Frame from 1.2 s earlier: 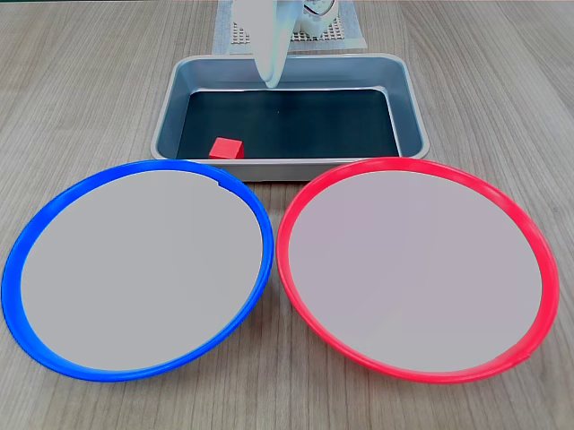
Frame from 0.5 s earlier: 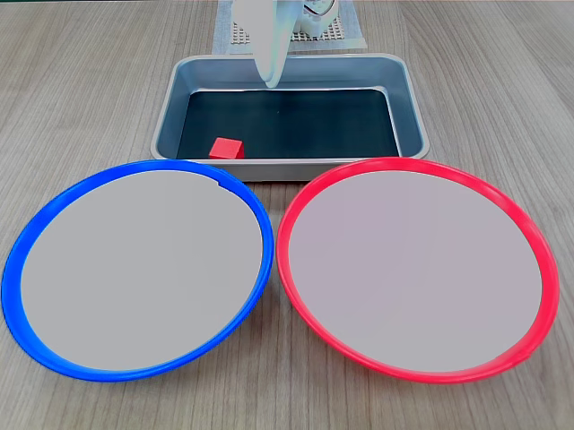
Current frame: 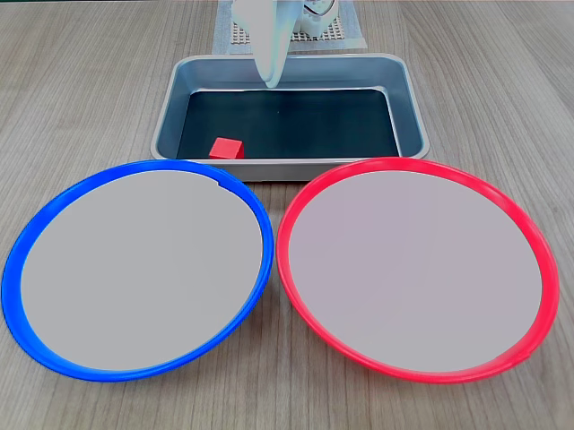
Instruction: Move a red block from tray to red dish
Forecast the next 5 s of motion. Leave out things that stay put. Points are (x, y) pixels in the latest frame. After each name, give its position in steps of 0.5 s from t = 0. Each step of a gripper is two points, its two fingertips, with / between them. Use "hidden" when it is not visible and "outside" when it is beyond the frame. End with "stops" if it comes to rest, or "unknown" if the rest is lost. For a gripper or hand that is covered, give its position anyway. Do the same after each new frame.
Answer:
red block: (226, 151) (226, 151) (226, 151) (226, 151) (226, 151) (241, 121) (273, 99) (333, 196) (391, 264) (425, 280) (425, 280)
white robot gripper: (266, 81)/(272, 87) (220, 58)/(224, 64) (211, 79)/(231, 81) (201, 113)/(241, 115) (192, 153)/(250, 155) (214, 129)/(260, 131) (254, 103)/(291, 110) (313, 194)/(352, 209) (368, 231)/(460, 221) (397, 204)/(568, 150) outside

